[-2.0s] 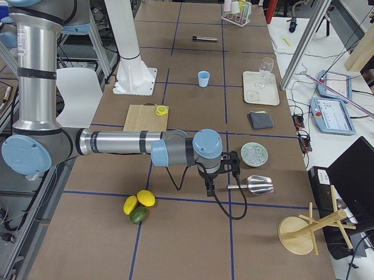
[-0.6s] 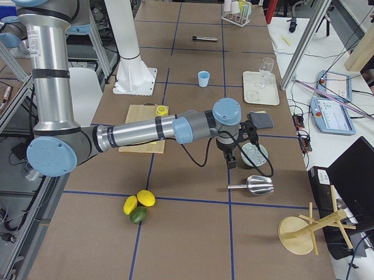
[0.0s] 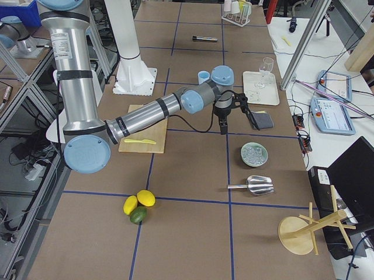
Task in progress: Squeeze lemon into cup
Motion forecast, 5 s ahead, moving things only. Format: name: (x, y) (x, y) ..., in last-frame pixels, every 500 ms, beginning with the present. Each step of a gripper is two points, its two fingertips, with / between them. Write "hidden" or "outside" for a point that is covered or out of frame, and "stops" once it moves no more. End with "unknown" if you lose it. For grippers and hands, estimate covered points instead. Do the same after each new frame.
robot's right gripper: (220, 119)/(223, 134) (202, 102)/(200, 116) (179, 100)/(178, 113) (163, 102)/(162, 114) (160, 104)/(159, 115) (160, 104)/(159, 115) (161, 105)/(160, 115) (162, 106)/(161, 115) (163, 107)/(162, 114) (164, 107)/(164, 114) (165, 107)/(164, 112)

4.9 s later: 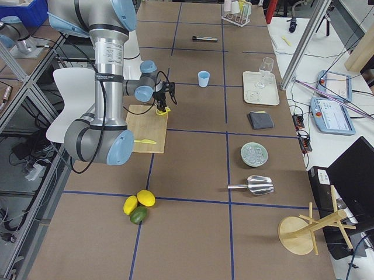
yellow lemon slice: (167, 109) (166, 107) (168, 101) (178, 87) (189, 73) (197, 70) (204, 71) hidden hidden hidden hidden
robot's left gripper: outside outside outside outside outside outside outside outside outside outside outside/(212, 3)
robot's right gripper: (165, 107)/(164, 112) (164, 106)/(164, 110) (163, 100)/(162, 105) (167, 87)/(166, 92) (185, 69)/(184, 74) (200, 66)/(198, 70) (205, 69)/(204, 74) (205, 69)/(203, 75) (206, 66)/(203, 75) (211, 69)/(209, 78) (217, 79)/(217, 90)

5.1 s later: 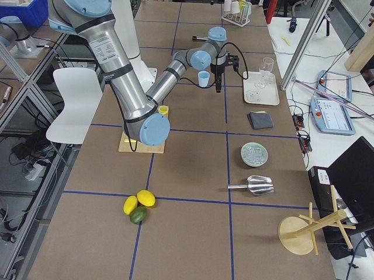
steel muddler with black tip: (205, 38) (205, 38) (205, 38) (205, 38) (205, 38) (205, 38) (205, 38) (209, 33) (213, 27) (218, 25) (219, 30)
robot's left gripper: outside/(211, 4) (207, 15)/(206, 19) (205, 27)/(204, 32) (206, 32)/(206, 37) (209, 33)/(208, 39) (208, 34)/(207, 40) (207, 36)/(207, 40) (209, 36)/(208, 38) (215, 27)/(214, 28) (222, 25)/(221, 27) (222, 25)/(221, 26)
robot's right gripper: (217, 80)/(218, 92) (221, 96)/(223, 111) (220, 113)/(223, 130) (219, 116)/(222, 133) (219, 116)/(222, 133) (219, 116)/(222, 133) (219, 115)/(223, 132) (220, 115)/(223, 131) (219, 116)/(223, 133) (219, 123)/(222, 141) (217, 144)/(219, 163)

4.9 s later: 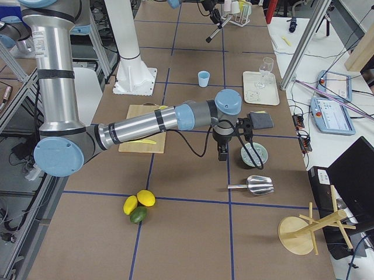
steel muddler with black tip: (219, 29) (216, 36) (213, 44) (211, 52) (210, 58) (209, 64) (208, 65) (208, 64) (212, 53) (216, 41) (219, 31)
robot's left gripper: (222, 27)/(221, 28) (218, 26)/(217, 27) (215, 39)/(213, 40) (215, 49)/(214, 51) (214, 55)/(213, 56) (212, 61)/(211, 63) (210, 65)/(209, 67) (210, 62)/(209, 63) (216, 48)/(214, 49) (221, 40)/(220, 42) (222, 28)/(220, 29)
robot's right gripper: (219, 140)/(221, 158) (208, 158)/(210, 178) (206, 161)/(207, 182) (205, 162)/(206, 182) (205, 162)/(206, 182) (205, 161)/(206, 181) (205, 161)/(206, 181) (205, 159)/(206, 179) (205, 160)/(205, 180) (203, 166)/(204, 187) (206, 171)/(207, 191)

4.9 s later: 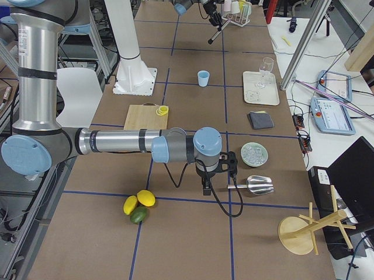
steel muddler with black tip: (220, 31) (214, 31) (208, 31) (203, 31) (203, 32) stops
robot's left gripper: (222, 30)/(220, 32) (218, 23)/(217, 25) (211, 23)/(211, 25) (205, 30)/(204, 32) (203, 34)/(203, 36) (203, 34)/(203, 36) (204, 34)/(204, 36) (207, 28)/(207, 34) (219, 13)/(218, 19) outside/(218, 4) outside
robot's right gripper: (205, 170)/(206, 191) (209, 172)/(210, 193) (210, 172)/(212, 192) (211, 170)/(213, 190) stops

